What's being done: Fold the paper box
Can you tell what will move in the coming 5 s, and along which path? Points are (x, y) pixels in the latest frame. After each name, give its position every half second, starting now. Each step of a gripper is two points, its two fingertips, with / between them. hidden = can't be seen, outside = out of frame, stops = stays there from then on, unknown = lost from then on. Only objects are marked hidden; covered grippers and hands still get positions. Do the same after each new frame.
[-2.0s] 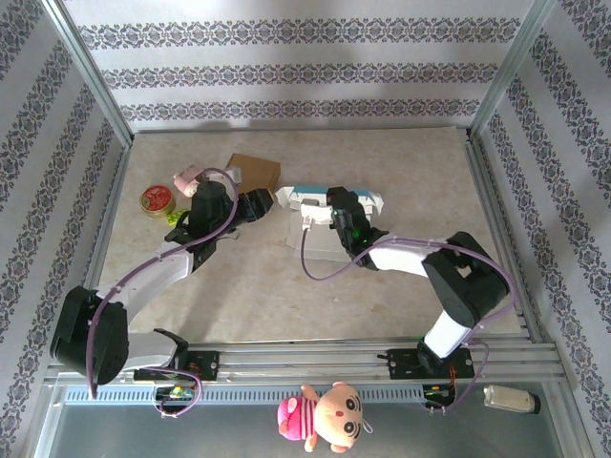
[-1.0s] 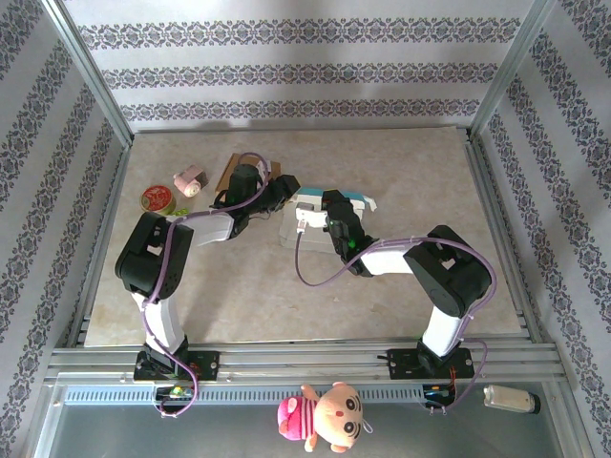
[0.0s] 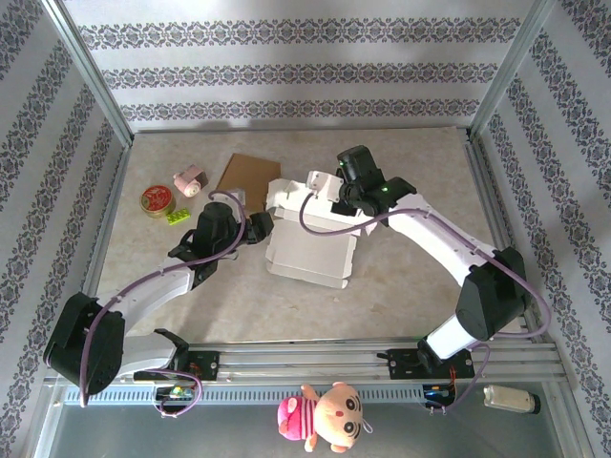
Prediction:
white and blue paper box: (317, 233) (320, 237) (323, 242) (326, 246) (323, 246) (321, 246) (321, 245) (324, 244) (327, 242) stops
robot's left gripper: (255, 220)/(271, 218) (269, 228)/(282, 227) (285, 233)/(292, 233) (299, 225)/(304, 224) (280, 207)/(290, 207) (265, 205)/(278, 207) (281, 212)/(284, 213) (284, 209)/(284, 209) (287, 208)/(287, 208) (289, 205)/(289, 205) (289, 202)/(289, 202)
robot's right gripper: (333, 191)/(333, 191) (337, 198)/(338, 198) (338, 198)/(338, 198) (336, 198)/(336, 197) (335, 197)/(335, 196) (331, 200)/(331, 199) (330, 203)/(330, 199) (319, 181)/(340, 161) (336, 176)/(350, 164) (334, 200)/(343, 193) (330, 200)/(341, 194)

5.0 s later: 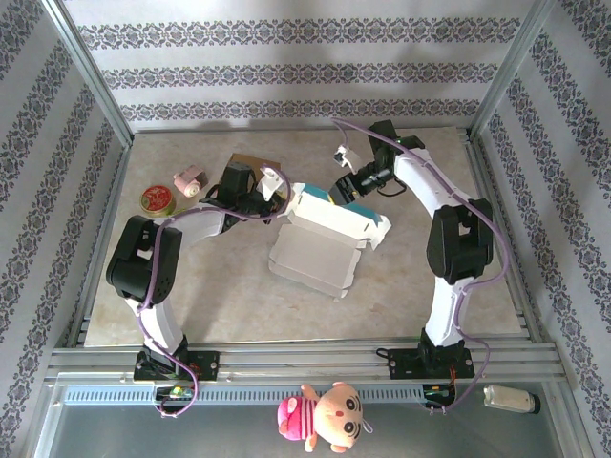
white and blue paper box: (325, 239) (317, 244) (320, 257) (320, 258) (321, 258) (322, 261) (328, 263) (329, 264) stops
robot's left gripper: (289, 201)/(289, 201) (293, 207)/(294, 208) (297, 216)/(300, 218) (296, 214)/(299, 216) (296, 216)/(298, 217) (291, 220)/(303, 227) (250, 189)/(266, 193) (277, 211)/(287, 213) (292, 224)/(300, 226) (286, 235)/(296, 241) (291, 226)/(299, 235)
robot's right gripper: (330, 200)/(341, 194) (324, 202)/(335, 196) (320, 215)/(332, 208) (316, 222)/(331, 214) (320, 226)/(329, 221) (328, 225)/(331, 221) (328, 224)/(330, 220) (326, 225)/(328, 221) (327, 224)/(329, 220) (328, 226)/(330, 221) (325, 231)/(329, 220)

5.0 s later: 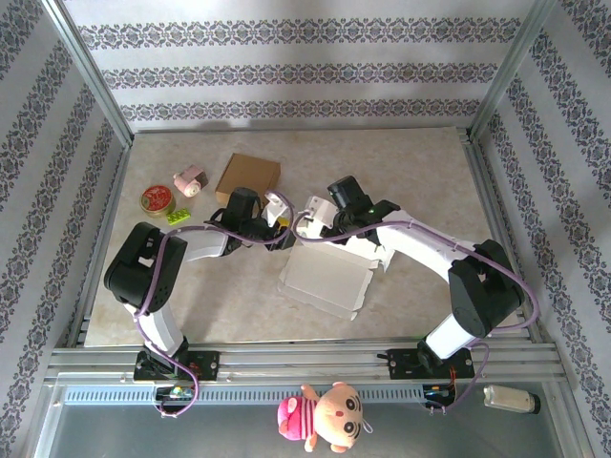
white and blue paper box: (334, 263) (327, 265) (325, 265) (325, 264) (325, 264) (319, 269) (318, 270) (318, 270) (319, 269) (326, 270) (329, 272)
robot's left gripper: (291, 226)/(299, 235) (303, 231)/(303, 231) (302, 226)/(302, 226) (303, 225)/(303, 225) (303, 224)/(303, 224) (308, 224)/(316, 235) (282, 198)/(299, 214) (274, 201)/(286, 212) (288, 215)/(295, 225) (297, 225)/(302, 235) (302, 240)/(307, 250)
robot's right gripper: (325, 230)/(329, 220) (320, 234)/(328, 217) (332, 207)/(348, 196) (333, 215)/(343, 215) (327, 226)/(335, 226) (328, 230)/(334, 229) (327, 230)/(333, 229) (327, 229)/(333, 228) (325, 230)/(331, 227) (323, 232)/(329, 227) (323, 235)/(329, 229)

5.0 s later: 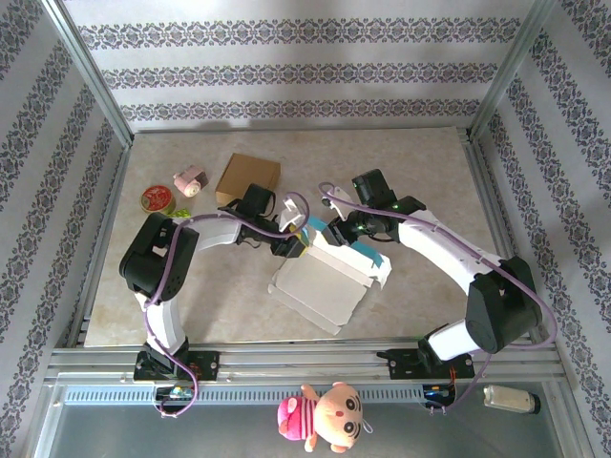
white and blue paper box: (329, 272) (325, 271) (323, 270) (324, 268) (325, 262) (332, 259) (333, 259) (334, 259) (331, 266) (326, 273) (324, 274)
robot's left gripper: (302, 240)/(307, 250) (302, 232)/(307, 242) (304, 227)/(308, 233) (310, 226)/(314, 231) (307, 223)/(308, 223) (306, 218)/(312, 223) (320, 201)/(329, 208) (322, 212)/(322, 212) (315, 219)/(316, 219) (295, 209)/(307, 218) (239, 208)/(260, 209)
robot's right gripper: (323, 235)/(329, 229) (323, 236)/(328, 230) (322, 235)/(328, 230) (320, 235)/(327, 229) (317, 234)/(330, 225) (322, 230)/(336, 221) (337, 215)/(356, 207) (345, 204)/(366, 198) (330, 218)/(343, 218) (320, 233)/(329, 230) (300, 225)/(304, 216)

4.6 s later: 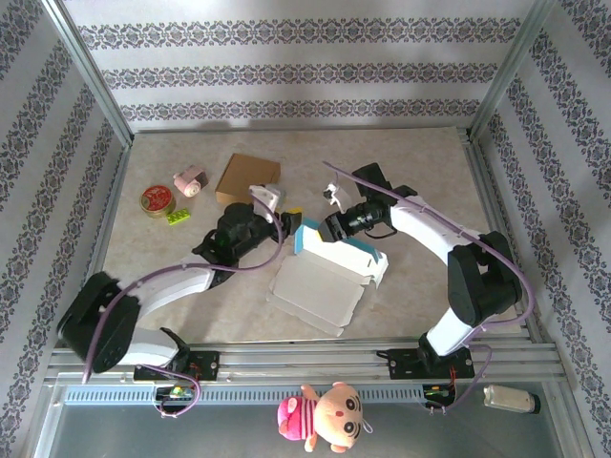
white and blue paper box: (326, 275) (323, 274) (323, 274) (323, 274) (323, 274) (319, 266) (314, 254) (309, 242) stops
robot's left gripper: (287, 201)/(301, 210) (230, 215)/(254, 212) (278, 205)/(299, 197) (288, 219)/(308, 210) (296, 231)/(308, 226) (288, 216)/(299, 212) (266, 211)/(281, 209) (269, 215)/(283, 213) (257, 202)/(274, 193) (269, 209)/(281, 197) (270, 214)/(278, 205)
robot's right gripper: (318, 235)/(326, 231) (293, 219)/(297, 210) (361, 198)/(378, 203) (367, 233)/(381, 245) (357, 241)/(366, 249) (347, 221)/(356, 227) (327, 201)/(338, 205) (330, 203)/(348, 207) (336, 205)/(355, 212) (334, 204)/(354, 213) (338, 216)/(357, 224)

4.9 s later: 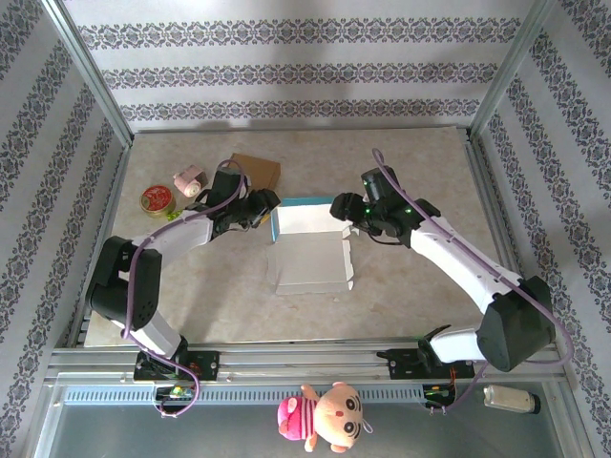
white and blue paper box: (312, 245) (313, 245) (314, 245) (315, 244) (317, 245) (319, 245) (319, 245) (316, 240) (308, 227) stops
robot's left gripper: (270, 213)/(279, 204) (271, 216)/(280, 208) (273, 217)/(282, 209) (274, 215)/(283, 207) (275, 215)/(284, 208) (276, 215)/(285, 208) (276, 216)/(286, 209) (265, 214)/(285, 203) (269, 220)/(276, 217) (332, 252)/(332, 252) (347, 253)/(347, 253)
robot's right gripper: (336, 209)/(356, 219) (343, 235)/(353, 241) (342, 230)/(352, 233) (337, 228)/(345, 230) (332, 228)/(346, 228) (368, 222)/(391, 223) (358, 218)/(360, 218) (356, 219)/(357, 219) stops

